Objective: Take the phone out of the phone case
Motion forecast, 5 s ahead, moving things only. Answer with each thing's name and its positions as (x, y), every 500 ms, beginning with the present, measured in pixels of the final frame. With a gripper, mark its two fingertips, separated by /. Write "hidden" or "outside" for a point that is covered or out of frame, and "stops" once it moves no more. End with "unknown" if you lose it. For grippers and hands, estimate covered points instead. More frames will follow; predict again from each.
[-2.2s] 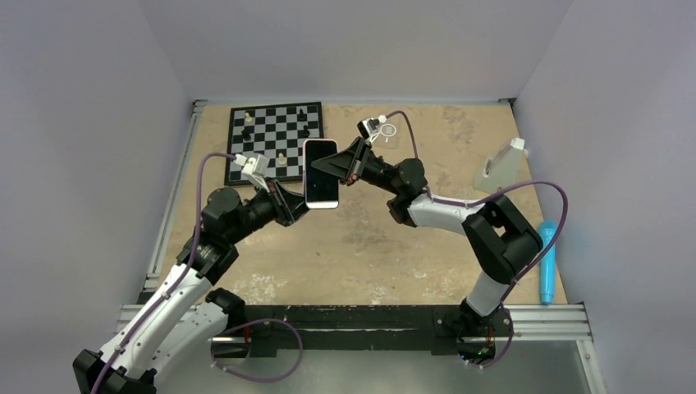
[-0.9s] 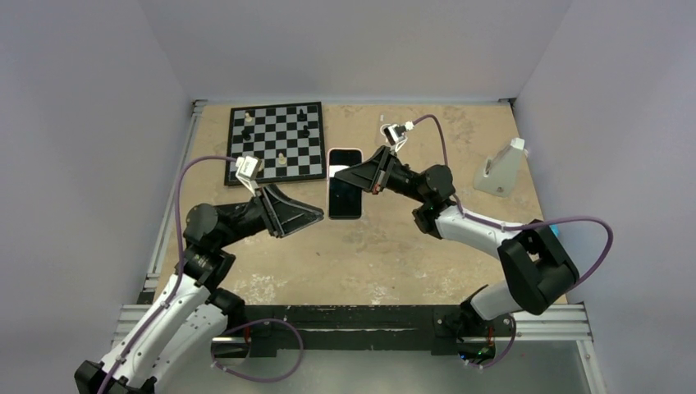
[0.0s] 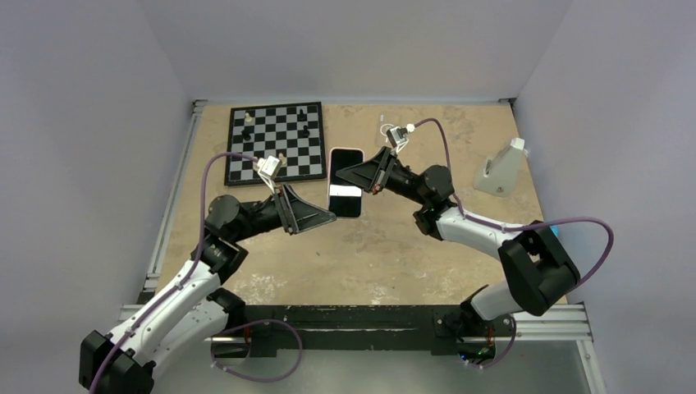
black smartphone: (346, 183) (346, 184) (347, 183) (346, 179) (344, 177) (331, 172) (304, 169) (290, 169) (284, 164) (267, 155) (251, 175)
pink phone case: (346, 183) (346, 184) (347, 183) (346, 179) (344, 177) (331, 172) (304, 169) (290, 169) (284, 164) (267, 155) (281, 141)
robot's left gripper: (334, 214)/(335, 215) (332, 219)/(333, 220) (333, 218)/(335, 219) (335, 204)/(337, 203) (339, 198)/(340, 198) (333, 192)/(334, 192) (300, 187)/(300, 186) (299, 187)/(299, 186) (298, 186)/(298, 185) (287, 170)/(287, 170) (304, 186)/(304, 186)
robot's right gripper: (336, 172)/(336, 173) (337, 174)/(336, 174) (337, 173)/(337, 173) (337, 170)/(336, 170) (334, 169)/(334, 170) (327, 186)/(327, 184) (331, 193)/(332, 191) (315, 197)/(316, 197) (309, 193)/(309, 193) (292, 171)/(292, 171) (284, 157)/(284, 157)

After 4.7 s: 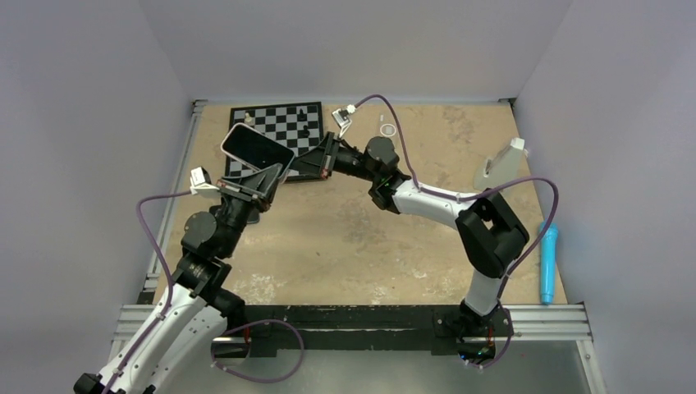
black smartphone: (258, 151) (246, 191) (235, 231) stops
pink phone case: (258, 151) (298, 134) (338, 117) (348, 123) (350, 129) (352, 132) (368, 145) (393, 152) (413, 139) (410, 132) (409, 131)
robot's left gripper: (285, 167)/(285, 167) (303, 197)/(303, 196) (261, 223)/(261, 222) (246, 238)/(246, 237) (252, 232)/(252, 231) (251, 251)/(248, 222) (243, 235)/(257, 206) (277, 144)/(302, 136) (278, 154)/(305, 153) stops
robot's right gripper: (286, 164)/(286, 164) (288, 155)/(289, 155) (355, 136)/(356, 136) (367, 141)/(368, 142) (369, 147)/(370, 147) (371, 151)/(372, 151) (384, 163)/(385, 163) (411, 167)/(412, 168) (421, 144)/(422, 145) stops

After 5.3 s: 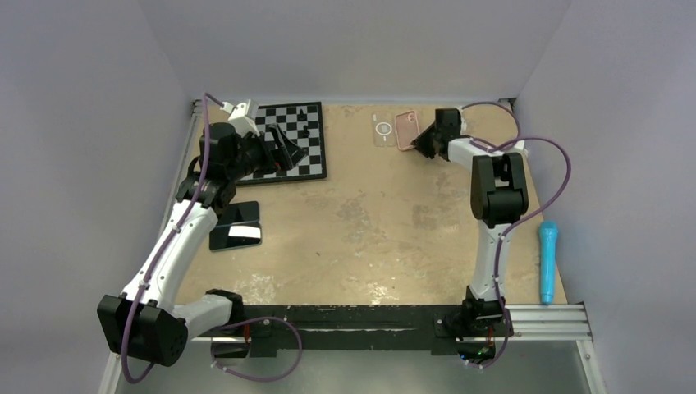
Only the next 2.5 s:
robot's left gripper: (280, 155)/(305, 152) (279, 154)/(304, 151) (280, 155)/(305, 151) (268, 152)/(295, 149) (267, 148)/(294, 151) (261, 184)/(283, 186)
robot's right gripper: (413, 144)/(416, 148) (403, 146)/(417, 162) (381, 169)/(401, 177) (388, 176)/(411, 178) (409, 191)/(431, 190) (420, 205)/(440, 206)

